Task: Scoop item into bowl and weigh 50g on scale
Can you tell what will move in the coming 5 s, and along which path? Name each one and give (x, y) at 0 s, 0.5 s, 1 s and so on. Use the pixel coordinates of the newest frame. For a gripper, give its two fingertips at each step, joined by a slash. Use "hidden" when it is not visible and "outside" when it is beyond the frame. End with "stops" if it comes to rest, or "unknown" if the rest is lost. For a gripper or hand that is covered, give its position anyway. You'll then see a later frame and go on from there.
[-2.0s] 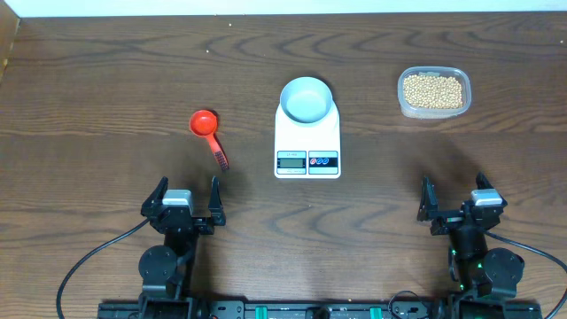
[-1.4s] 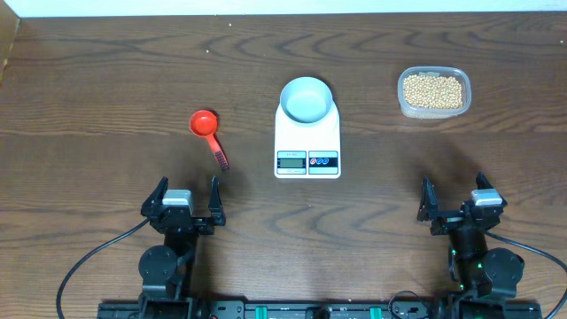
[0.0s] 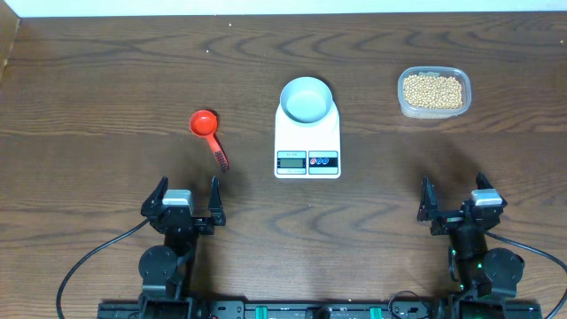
robot's left gripper: (168, 178)/(214, 180) (168, 178)/(214, 180) (168, 178)/(214, 180) (168, 178)/(214, 180) (169, 179)/(215, 182) (167, 170)/(214, 173) (171, 160)/(219, 165) (173, 144)/(221, 151) (189, 108)/(233, 113) (176, 113)/(217, 110) (173, 123)/(202, 116)

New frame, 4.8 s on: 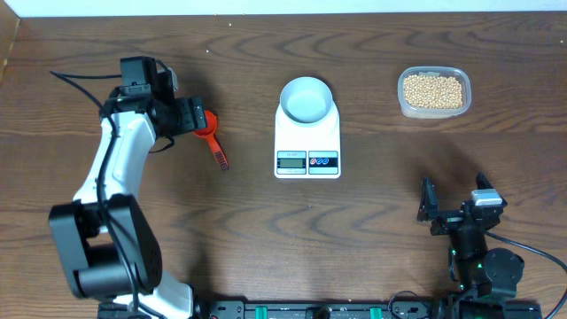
red measuring scoop: (208, 135) (208, 135) (208, 135) (208, 134) (209, 133) (210, 133) (209, 134) (211, 132) (214, 128) (211, 120) (208, 117)
robot's left gripper: (167, 122)/(203, 114) (179, 124)/(200, 117) (185, 127)/(199, 121) (192, 128)/(201, 124) (192, 129)/(198, 126) (193, 128)/(197, 126) (189, 127)/(201, 122) (189, 122)/(200, 118) (194, 120)/(195, 120) (189, 114)/(190, 114) (179, 111)/(180, 111)

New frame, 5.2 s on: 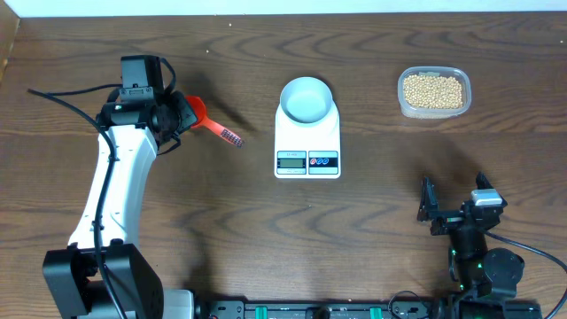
red measuring scoop: (207, 120) (211, 124) (207, 125) (203, 125) (203, 127) (203, 125) (203, 125) (219, 117) (242, 120) (257, 121) (276, 127)
robot's left gripper: (179, 118)/(180, 117) (185, 128)/(187, 127) (176, 114)/(178, 113) (173, 125)/(174, 124) (173, 125)/(174, 124) (172, 123)/(174, 122) (173, 123)/(174, 122) (190, 115)/(192, 114) (213, 120)/(214, 119) (229, 124)/(230, 123) (248, 127)/(249, 126)
robot's right gripper: (426, 179)/(476, 175) (426, 179)/(476, 175) (426, 179)/(476, 175) (426, 179)/(476, 175) (426, 179)/(476, 175) (426, 179)/(476, 175) (426, 179)/(476, 175) (426, 179)/(476, 175) (426, 179)/(476, 175) (422, 178)/(469, 174) (405, 186)/(443, 172)

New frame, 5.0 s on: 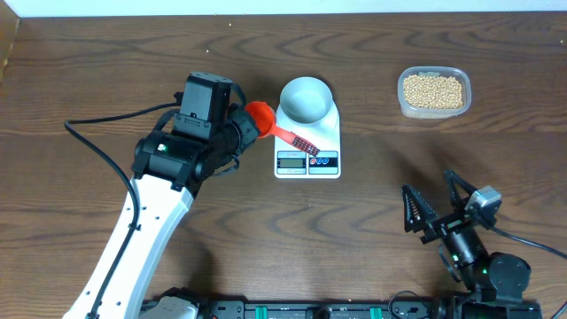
red measuring scoop: (276, 127) (276, 127) (276, 127) (276, 127) (279, 125) (289, 128) (296, 131) (301, 132) (304, 133) stops
robot's left gripper: (248, 127)/(249, 126) (248, 127)/(249, 126) (248, 126)/(249, 126) (248, 126)/(249, 126) (251, 128)/(252, 127) (264, 132)/(265, 131) (277, 138)/(278, 137) (277, 136)/(279, 135) (278, 136)/(279, 135) (277, 136)/(278, 135) (274, 140)/(282, 132)
robot's right gripper: (405, 186)/(443, 172) (400, 157)/(432, 139) (370, 146)/(387, 131) (354, 151)/(371, 135) (340, 144)/(353, 130) (328, 138)/(338, 129) (323, 136)/(328, 132) (315, 142)/(318, 140) (315, 141)/(318, 139) (317, 140)/(317, 140) (320, 139)/(320, 139)

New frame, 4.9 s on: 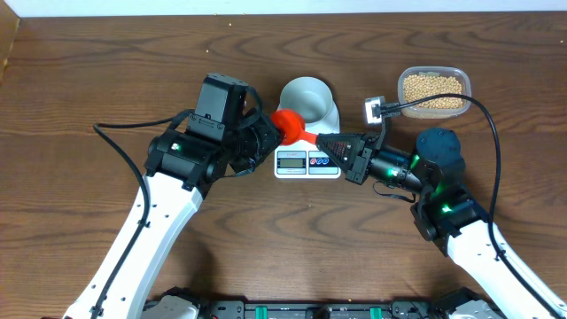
red measuring scoop: (305, 133) (314, 130) (328, 124) (348, 118) (361, 127) (362, 144) (367, 143) (396, 134) (415, 130) stops
robot's left gripper: (274, 139)/(282, 132) (273, 139)/(282, 132) (267, 137)/(277, 130) (262, 135)/(272, 128) (265, 139)/(275, 132) (267, 135)/(277, 130) (267, 134)/(277, 129) (275, 139)/(286, 135) (299, 152)/(311, 150) (308, 167)/(323, 166) (297, 171)/(335, 172)
robot's right gripper: (318, 139)/(318, 139) (324, 137)/(324, 137) (340, 129)/(340, 129) (356, 126)/(356, 126) (375, 131)/(375, 131) (374, 147)/(374, 147) (378, 144)/(378, 144) (407, 140)/(407, 140) (421, 132)/(421, 132) stops

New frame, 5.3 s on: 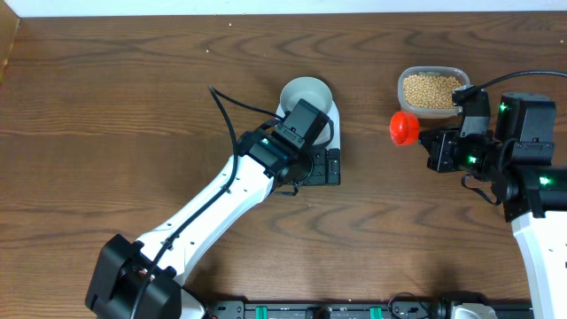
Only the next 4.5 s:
robot's left gripper: (295, 171)/(337, 172) (300, 161)/(342, 169) (305, 159)/(345, 169) (310, 157)/(349, 168) (317, 154)/(354, 165) (318, 154)/(354, 166) (316, 158)/(352, 170) stops

